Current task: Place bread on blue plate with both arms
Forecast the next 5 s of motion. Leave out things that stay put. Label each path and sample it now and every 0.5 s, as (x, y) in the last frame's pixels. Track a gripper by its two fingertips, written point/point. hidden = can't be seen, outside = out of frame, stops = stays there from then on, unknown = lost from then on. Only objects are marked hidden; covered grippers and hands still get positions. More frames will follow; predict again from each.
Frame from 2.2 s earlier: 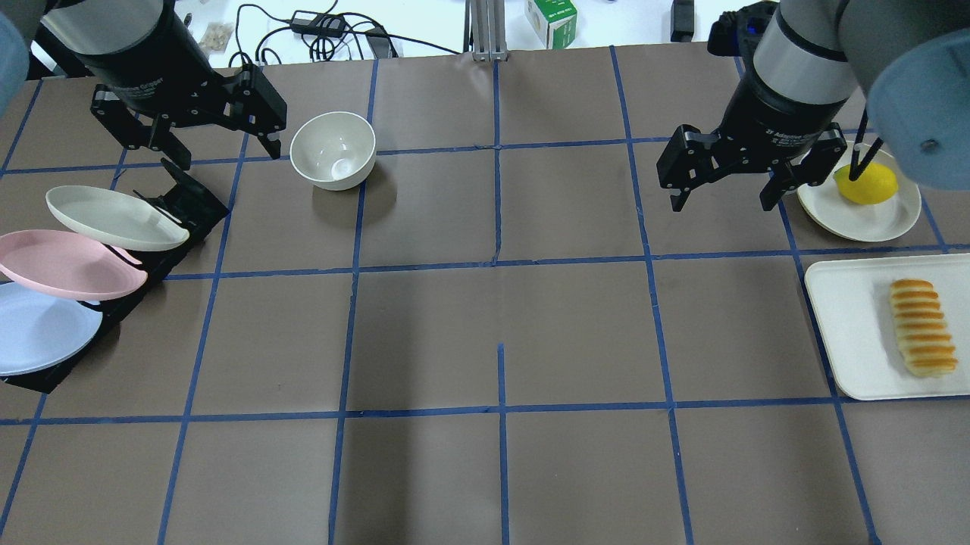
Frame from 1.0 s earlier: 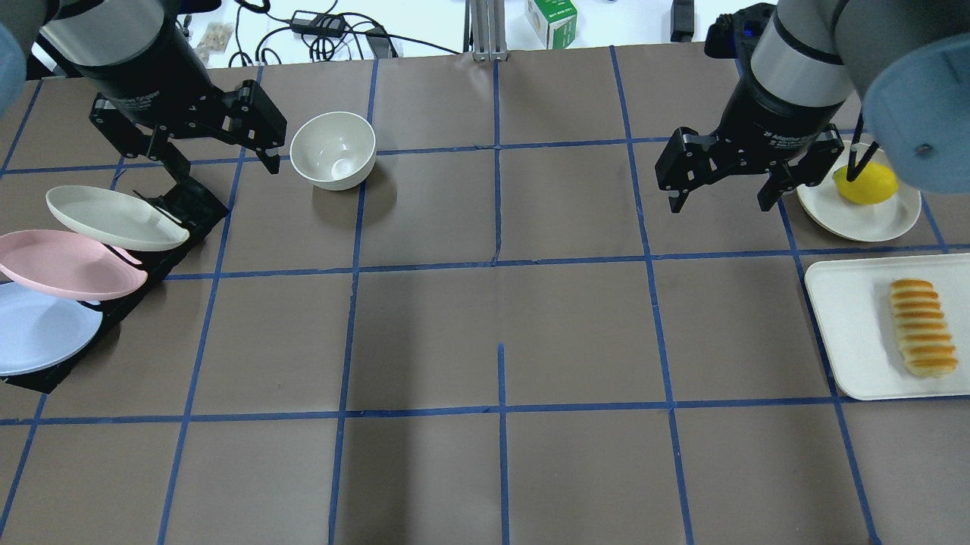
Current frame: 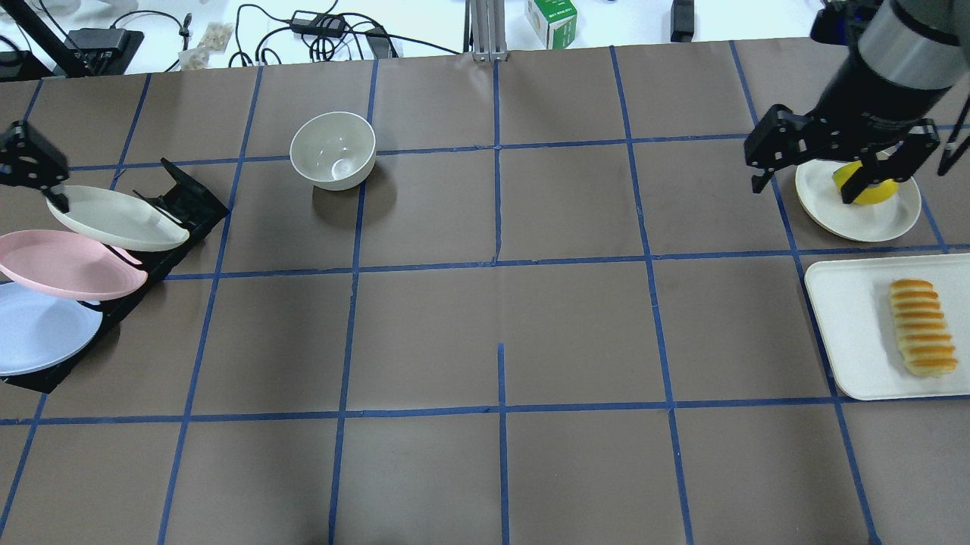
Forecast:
striped bread loaf: (923, 327) (923, 327) (923, 327) (923, 327) (923, 327) (923, 327) (923, 327) (920, 325) (916, 313) (913, 277) (891, 236)
robot's left gripper: outside/(32, 222) outside outside outside outside outside outside outside outside outside outside
robot's right gripper: (773, 189)/(856, 200) (853, 214)/(933, 232) (910, 251)/outside (906, 272)/outside (892, 290)/(959, 306) (890, 308)/(954, 323) (896, 323)/(960, 335) (892, 327)/(949, 338) (903, 319)/(919, 322) (906, 282)/(920, 284) (885, 232)/(895, 233)

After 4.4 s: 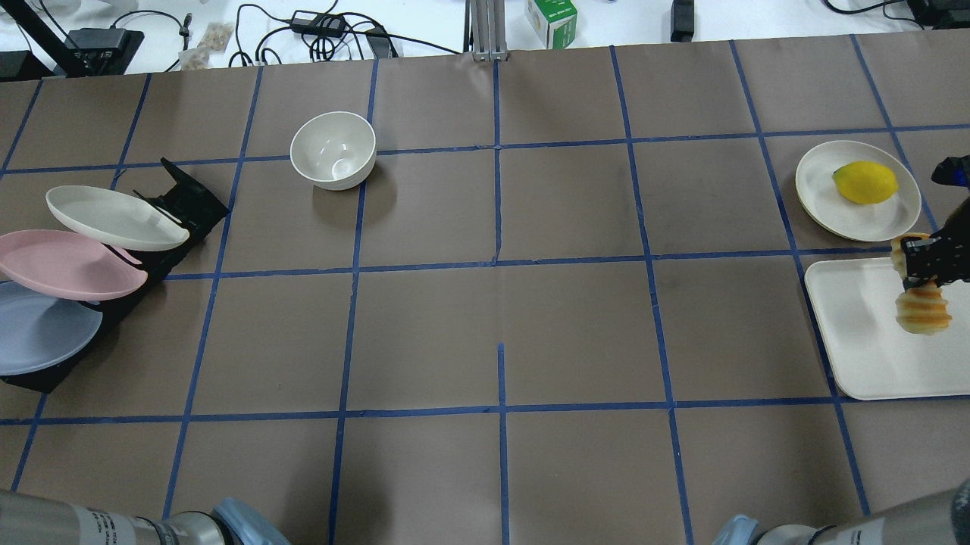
striped bread loaf: (917, 285) (895, 243) (874, 204) (842, 193) (758, 184) (713, 193) (694, 199) (689, 201) (678, 209) (658, 221) (612, 234)
blue plate: (26, 329) (26, 329) (26, 329) (22, 330) (2, 330) (6, 332) (118, 295) (304, 241) (452, 231) (503, 247) (508, 254)
robot's left gripper: outside outside outside outside outside outside (29, 318)/(29, 318) (256, 248)/(256, 248) (402, 241)/(402, 241) (447, 267)/(447, 267) (457, 275)/(457, 275)
robot's right gripper: (907, 290)/(921, 292) (890, 240)/(900, 241) (865, 208)/(875, 209) (829, 192)/(840, 193) (749, 189)/(759, 191) (707, 197)/(717, 199) (687, 204)/(697, 206) (682, 207)/(692, 208) (673, 211)/(683, 213) (656, 227)/(666, 228) (604, 235)/(614, 235)

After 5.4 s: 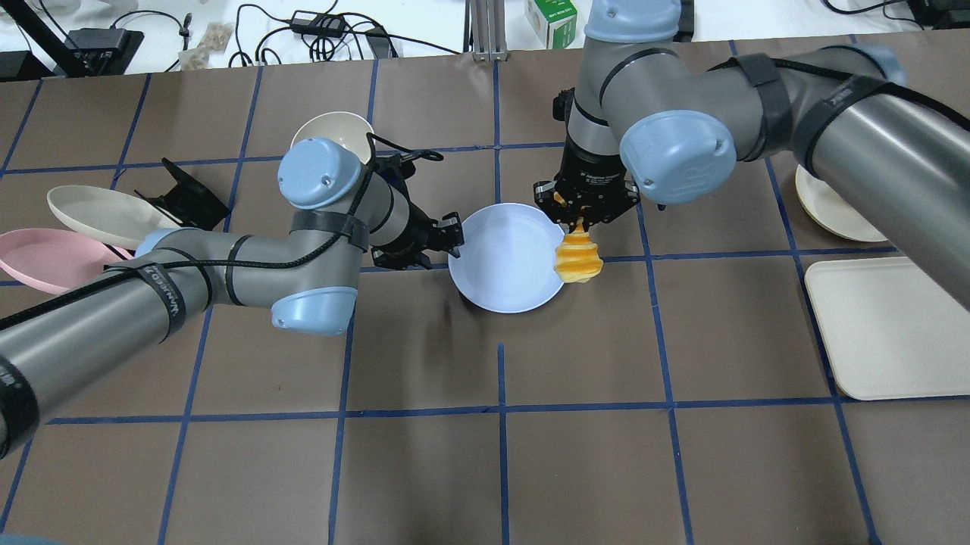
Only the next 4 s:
striped bread loaf: (573, 239) (538, 248) (506, 260) (499, 266) stops
robot's left gripper: (422, 258)/(447, 248) (310, 201)/(372, 191) (210, 174)/(285, 173) (210, 158)/(286, 149) (225, 162)/(300, 154) (196, 163)/(275, 156) (201, 168)/(279, 159) stops
robot's right gripper: (565, 239)/(574, 239) (524, 245)/(532, 245) (498, 259)/(505, 259) (497, 265)/(504, 265) (489, 265)/(514, 266) (476, 251)/(531, 254) (521, 224)/(582, 227) (598, 190)/(667, 198) (661, 183)/(736, 196)

